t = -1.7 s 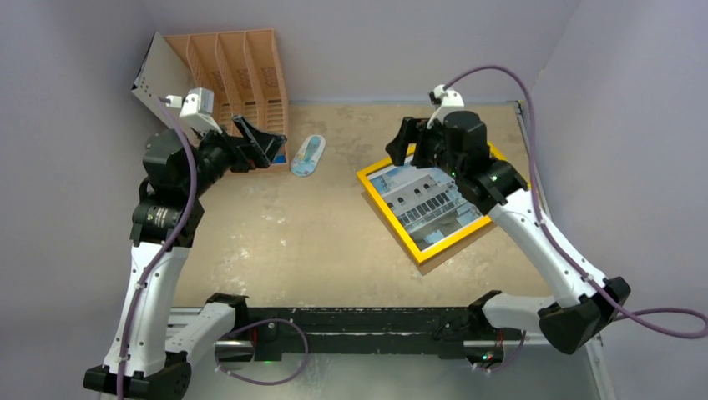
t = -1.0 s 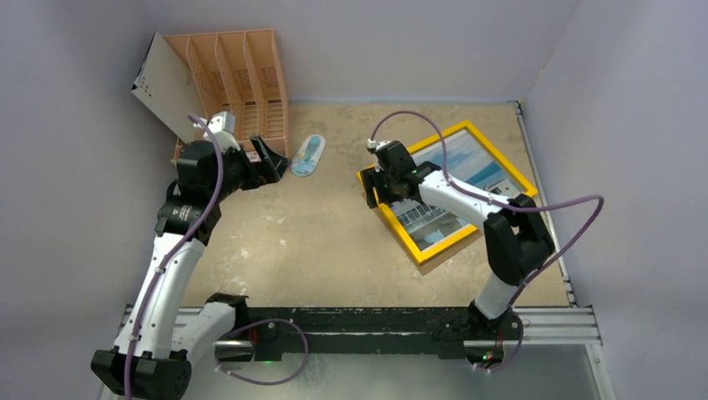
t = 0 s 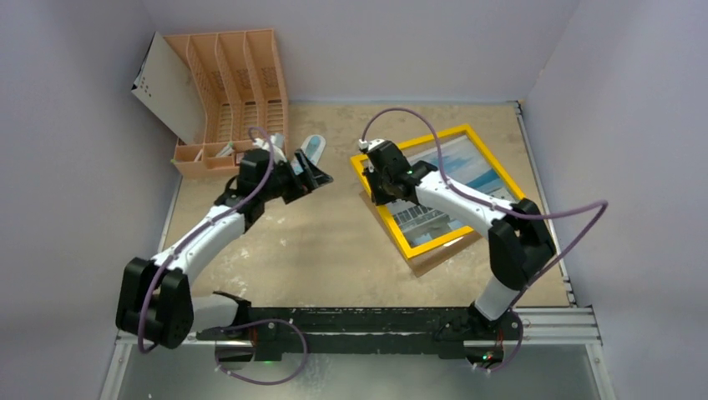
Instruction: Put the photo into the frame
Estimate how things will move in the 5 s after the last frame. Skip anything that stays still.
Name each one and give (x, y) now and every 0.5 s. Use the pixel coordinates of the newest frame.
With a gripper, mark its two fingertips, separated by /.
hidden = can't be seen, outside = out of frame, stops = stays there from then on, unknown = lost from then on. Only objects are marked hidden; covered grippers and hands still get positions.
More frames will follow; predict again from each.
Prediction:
yellow wooden picture frame: (438, 186) (437, 187) (437, 186) (441, 185) (447, 184) (447, 181) (443, 179) (443, 176) (465, 153) (422, 131) (352, 140)
robot's left gripper: (311, 189)/(331, 178) (350, 189)/(361, 177) (373, 186)/(375, 182) (375, 185)/(377, 183) (383, 189)/(387, 190) (381, 186)/(386, 188) (378, 188)/(383, 190) (378, 188)/(383, 191) (363, 178)/(380, 191) (309, 137)/(335, 148) (286, 164)/(319, 153)
robot's right gripper: (375, 199)/(378, 197) (375, 207)/(378, 205) (374, 206)/(381, 203) (378, 148)/(405, 155) (410, 123)/(428, 146) (436, 121)/(438, 125) (434, 106)/(446, 126) (427, 120)/(429, 125) (449, 100)/(452, 104) (395, 102)/(399, 105) (332, 122)/(333, 124)

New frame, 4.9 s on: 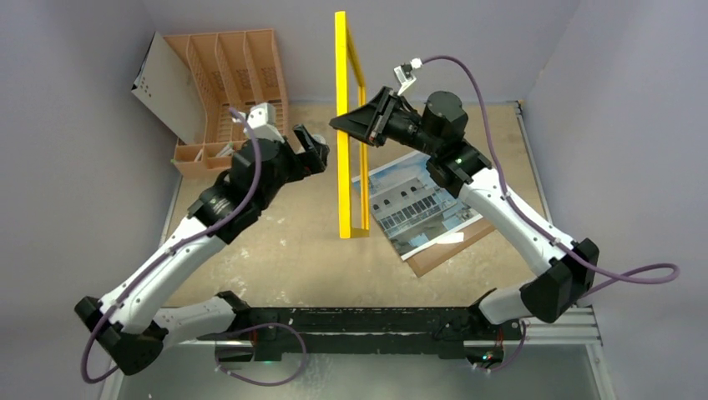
yellow wooden picture frame: (352, 135) (351, 162) (352, 185) (361, 198) (371, 213) (370, 216) (365, 217) stops
robot's left gripper: (292, 155)/(325, 146) (285, 191)/(314, 178) (302, 198)/(330, 189) (318, 198)/(343, 193) (307, 197)/(333, 193) (302, 196)/(319, 194) (290, 188)/(315, 185) (327, 171)/(350, 169) (411, 169)/(428, 174) (434, 176)/(450, 180) (444, 193)/(461, 200)
robot's right gripper: (333, 120)/(335, 122) (331, 145)/(331, 147) (367, 150)/(366, 154) (389, 172)/(394, 182) (403, 191)/(418, 201) (432, 177)/(454, 188) (477, 179)/(494, 196) (491, 185)/(506, 202) (509, 186)/(522, 203) (513, 186)/(527, 204) (514, 183)/(533, 205)

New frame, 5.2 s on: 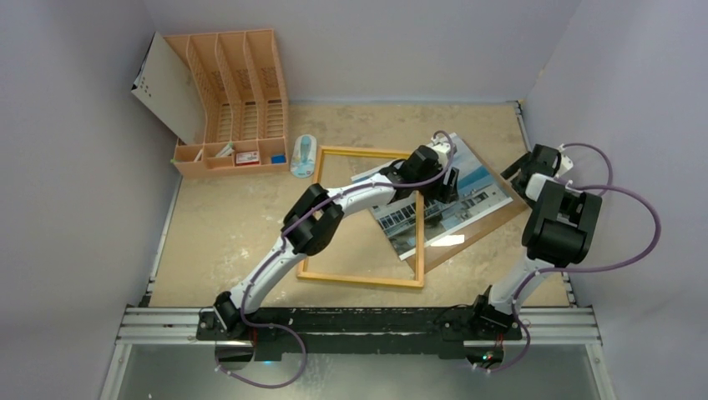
photo of a building: (431, 192) (427, 190) (427, 190) (425, 189) (424, 188) (423, 187) (423, 186) (424, 184) (441, 173) (464, 163) (477, 156)
clear plastic pane: (435, 196) (434, 194) (434, 194) (432, 193) (430, 192) (428, 191) (428, 191) (430, 188) (447, 177) (469, 165) (486, 154)
robot's left gripper: (438, 190)/(456, 197) (427, 180)/(445, 186) (426, 180)/(444, 186) (426, 178)/(443, 185) (424, 176)/(441, 184) (425, 177)/(441, 184) (424, 176)/(440, 181) (424, 175)/(442, 180) (409, 164)/(430, 168) (398, 157)/(421, 162) (380, 149)/(407, 153)
robot's right gripper: (510, 179)/(529, 200) (500, 168)/(520, 186) (501, 170)/(518, 188) (496, 172)/(508, 187) (489, 159)/(496, 168) (482, 161)/(487, 167) (481, 169)/(483, 171) (484, 169)/(484, 169) (510, 138)/(510, 138) (531, 127)/(531, 127) (543, 101)/(543, 101)

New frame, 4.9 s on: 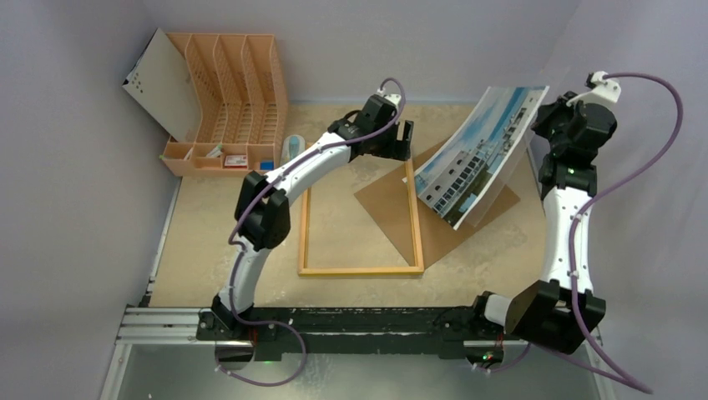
photo of a building: (478, 155) (467, 166) (471, 168) stops
clear plastic pane: (483, 157) (503, 135) (499, 122) (479, 112) (455, 109) (443, 110) (436, 114) (421, 116) (402, 109) (395, 103) (404, 110)
robot's left gripper: (383, 151)/(409, 155) (375, 136)/(403, 140) (356, 122)/(384, 122) (317, 108)/(344, 104) (328, 87)/(348, 87) (350, 78)/(358, 79) (352, 80)/(349, 89) (345, 86)/(344, 87) (319, 61)/(318, 63) (322, 53)/(322, 55) (299, 74)/(318, 70)
robot's right gripper: (543, 107)/(543, 107) (562, 85)/(562, 85) (599, 51)/(599, 51) (521, 49)/(521, 49) (482, 43)/(482, 43) (485, 28)/(485, 28) (485, 23)/(485, 23) (479, 33)/(482, 31) (452, 100)/(458, 84) (451, 106)/(451, 106) (449, 103)/(449, 103)

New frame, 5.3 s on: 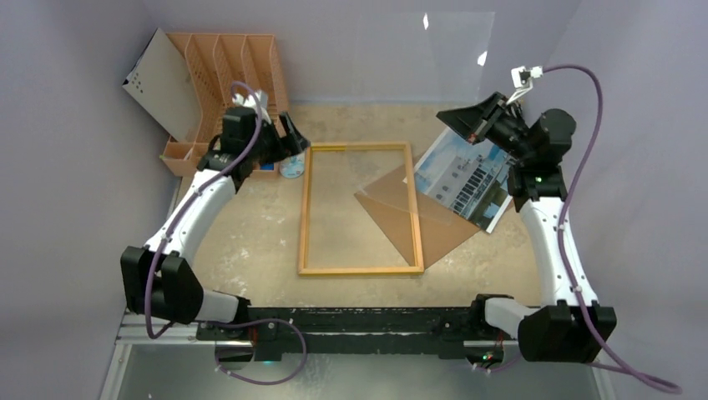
clear plastic pane: (412, 119) (370, 168) (358, 190) (356, 197) (356, 199) (356, 201) (356, 202) (357, 203) stops
robot's left gripper: (284, 151)/(308, 143) (285, 199)/(300, 194) (289, 207)/(301, 203) (293, 205)/(304, 202) (295, 204)/(304, 201) stops
robot's right gripper: (439, 112)/(439, 112) (391, 145)/(391, 145) (378, 159)/(378, 159) (373, 167)/(373, 167) (373, 169)/(373, 169) (373, 172)/(373, 172) (377, 173)/(377, 173) (378, 176)/(378, 176) (380, 180)/(380, 180) (380, 188)/(381, 190) (381, 188)/(385, 191)

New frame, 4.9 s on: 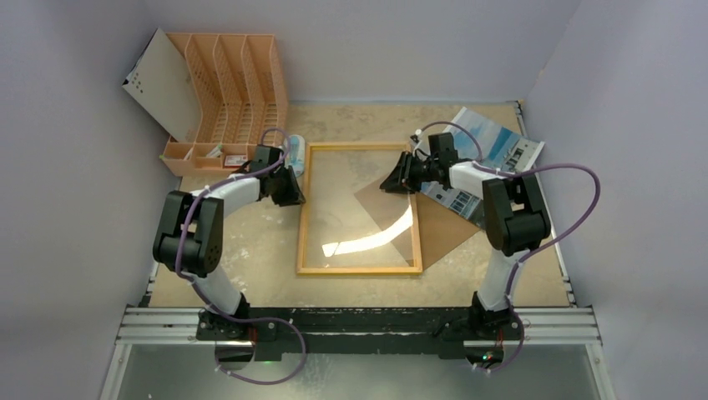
photo of a building: (473, 169) (473, 169) (473, 169) (473, 169) (473, 169) (473, 169) (473, 169) (473, 169) (473, 169) (471, 169) (456, 166)
robot's left gripper: (299, 201)/(304, 199) (301, 199)/(307, 197) (303, 199)/(309, 198) (301, 199)/(307, 198) (301, 199)/(307, 198) (302, 200)/(311, 198) (296, 188)/(318, 185) (299, 187)/(322, 184) (305, 188)/(326, 185) stops
robot's right gripper: (380, 187)/(385, 190) (381, 192)/(386, 195) (382, 193)/(386, 196) (381, 193)/(388, 198) (400, 177)/(413, 182) (418, 169)/(433, 174) (461, 151)/(479, 160) (499, 158)/(519, 176) (504, 168)/(522, 186) (501, 166)/(519, 183) (487, 163)/(501, 179)

